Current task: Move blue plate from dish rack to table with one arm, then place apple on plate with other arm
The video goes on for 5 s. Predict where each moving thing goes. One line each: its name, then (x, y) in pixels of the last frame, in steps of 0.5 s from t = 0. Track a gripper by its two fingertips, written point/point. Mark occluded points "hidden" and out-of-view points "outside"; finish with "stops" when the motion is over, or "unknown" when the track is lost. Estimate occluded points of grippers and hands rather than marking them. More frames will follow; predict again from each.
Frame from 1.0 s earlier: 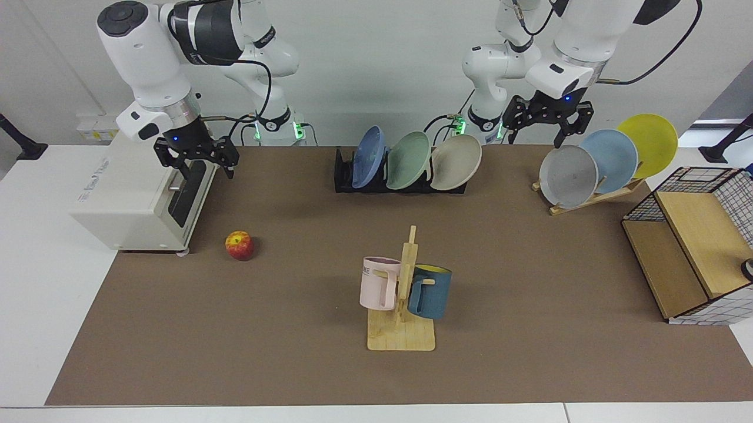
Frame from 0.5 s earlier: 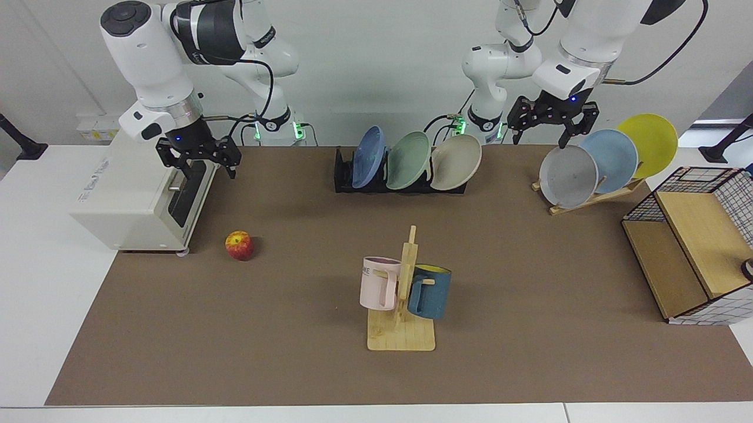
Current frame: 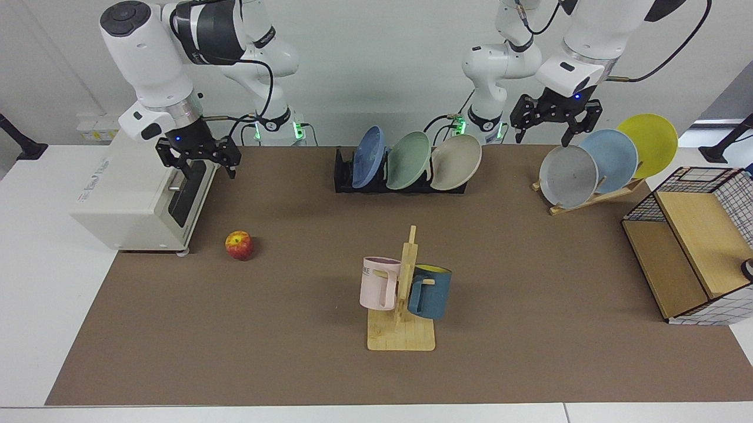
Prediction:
blue plate: (368, 156) (368, 156) (368, 156) (368, 156) (368, 156) (368, 156) (368, 153) (377, 149) (393, 159) (403, 187) (408, 216)
red apple: (239, 244) (239, 244) (239, 244) (239, 244) (239, 244) (239, 244) (239, 244) (241, 244) (240, 244) (232, 228) (220, 194)
left gripper: (186, 177)/(233, 179) (186, 177)/(233, 179) (186, 177)/(233, 179) (187, 180)/(233, 181) (197, 194)/(243, 195) (204, 217)/(249, 217) (225, 247)/(260, 247) (228, 252)/(258, 252) (226, 250)/(257, 251) (217, 234)/(249, 235) (206, 201)/(240, 202)
right gripper: (519, 142)/(565, 146) (518, 142)/(564, 145) (482, 129)/(524, 133) (405, 127)/(445, 131) (376, 142)/(412, 145) (370, 142)/(401, 147) (375, 138)/(387, 141) (382, 127)/(393, 130) (402, 138)/(412, 141) (423, 171)/(428, 177) (431, 204)/(433, 212)

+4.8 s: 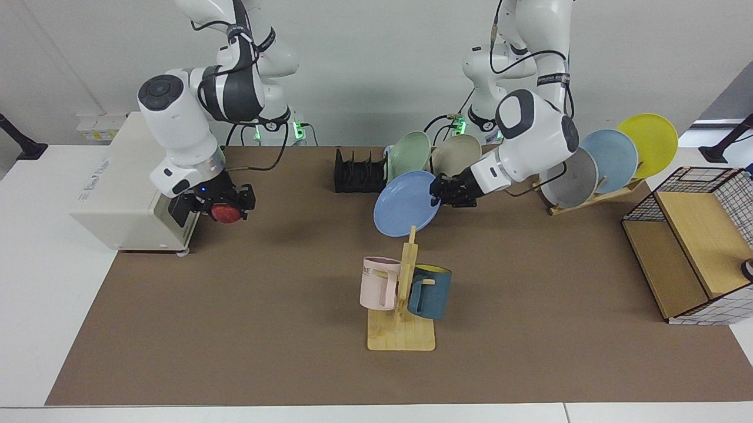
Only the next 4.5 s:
blue plate: (407, 203) (408, 232) (403, 234) (398, 236) stops
red apple: (226, 210) (213, 174) (220, 175) (236, 181) (291, 201) (345, 208) (381, 224) (389, 228) (399, 230) (399, 230)
left gripper: (212, 217)/(245, 217) (198, 181)/(233, 182) (205, 182)/(239, 182) (221, 188)/(255, 188) (277, 209)/(308, 209) (332, 216)/(360, 215) (369, 231)/(396, 230) (378, 234)/(404, 234) (347, 237)/(387, 236) (304, 227)/(346, 227)
right gripper: (431, 192)/(433, 200) (432, 220)/(433, 228) (424, 222)/(430, 234) (422, 220)/(436, 233) (451, 199)/(479, 207) (487, 166)/(522, 173) (498, 147)/(539, 153) (500, 142)/(542, 148) (501, 142)/(547, 148) (504, 142)/(551, 148)

